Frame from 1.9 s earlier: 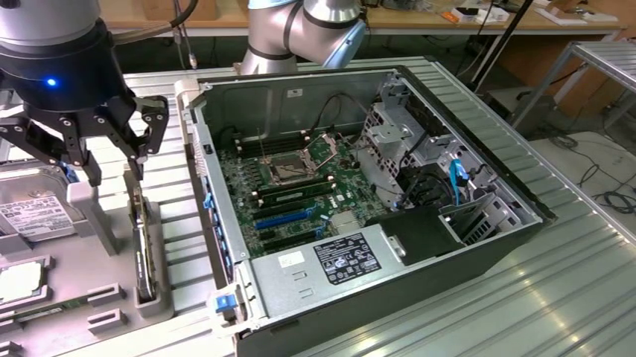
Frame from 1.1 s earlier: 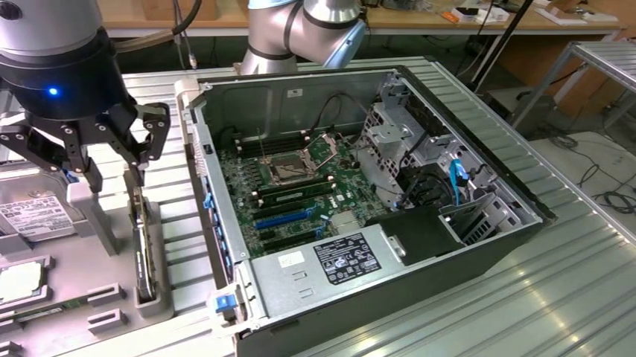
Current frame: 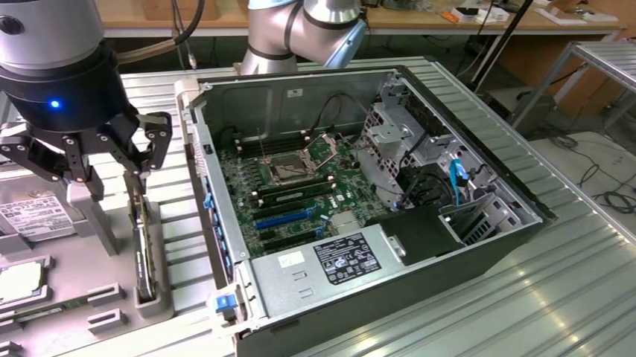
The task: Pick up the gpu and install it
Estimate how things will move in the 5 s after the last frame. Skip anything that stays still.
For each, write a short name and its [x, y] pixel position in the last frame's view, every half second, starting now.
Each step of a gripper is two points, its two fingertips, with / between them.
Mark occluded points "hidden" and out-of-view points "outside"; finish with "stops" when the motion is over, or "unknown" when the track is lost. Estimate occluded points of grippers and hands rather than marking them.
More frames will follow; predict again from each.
gripper: [140, 190]/[102, 195] [141, 195]/[102, 200] [142, 200]/[103, 205] [143, 205]/[104, 211] [144, 210]/[104, 216] [144, 215]/[105, 221] [145, 218]/[105, 224] [145, 218]/[106, 225] [149, 225]/[111, 232] [150, 229]/[112, 236] [150, 234]/[113, 240]

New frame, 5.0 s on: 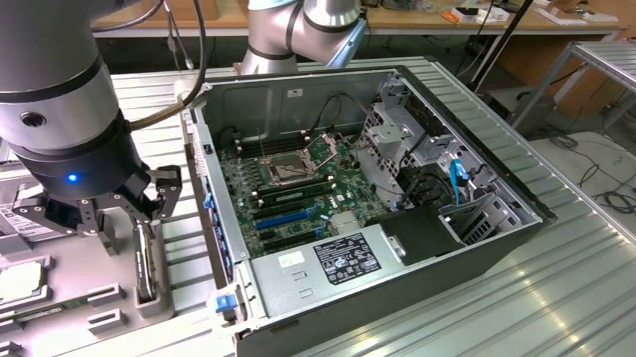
gripper: [150, 234]/[113, 240] [150, 239]/[114, 246] [152, 243]/[116, 250] [155, 248]/[120, 255] [156, 253]/[123, 260] [158, 257]/[125, 264] [159, 258]/[126, 267] [159, 258]/[126, 267] [153, 260]/[133, 266] stops

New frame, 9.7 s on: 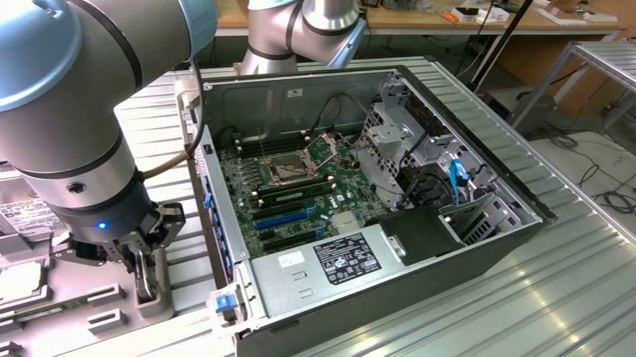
graphics card: [142, 244] [142, 244] [142, 244] [142, 244] [142, 243] [140, 241] [139, 239] [137, 236] [135, 234] stops
gripper: [150, 261]/[135, 266] [150, 261]/[135, 266] [150, 261]/[135, 266] [150, 261]/[135, 266] [149, 259]/[134, 263] [147, 255]/[132, 260] [146, 252]/[130, 257] [144, 248]/[128, 253] [142, 244]/[126, 249] stops

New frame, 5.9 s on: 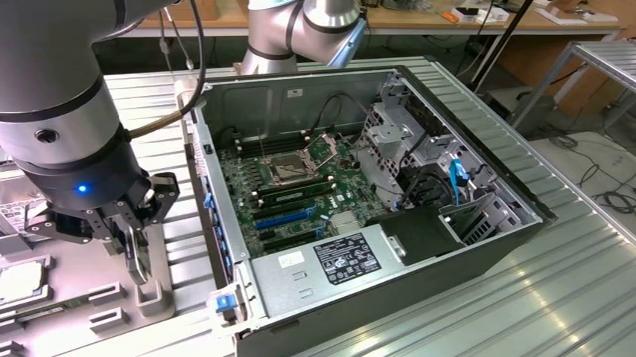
graphics card: [133, 230] [131, 225] [129, 222] [125, 215] [121, 208] [118, 203] [115, 197] [111, 190] [108, 184] [104, 178] [102, 174]
gripper: [141, 240]/[124, 245] [138, 233]/[121, 238] [136, 229]/[119, 234] [132, 221]/[115, 226] [128, 211]/[110, 216] [125, 205]/[106, 210] [122, 196]/[102, 200] [118, 188]/[97, 192] [115, 182]/[94, 186] [109, 168]/[87, 172] [106, 161]/[84, 165]

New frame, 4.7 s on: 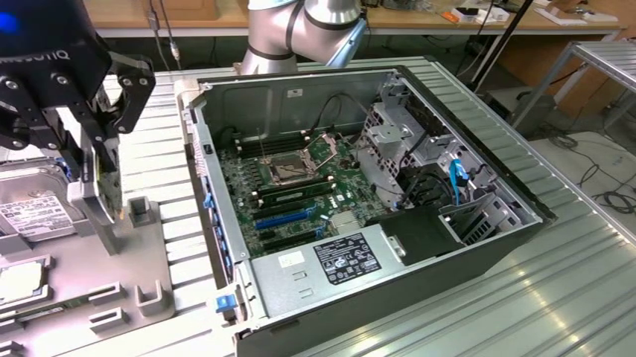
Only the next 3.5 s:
graphics card: [102, 176] [103, 173] [118, 172] [137, 171] [162, 164] [186, 157] [210, 151] [235, 144]
gripper: [107, 163]/[85, 167] [107, 161]/[84, 165] [126, 158]/[104, 162] [146, 155]/[124, 159] [167, 152]/[147, 155] [191, 148]/[172, 152] [217, 144]/[199, 148] [248, 140]/[231, 143]

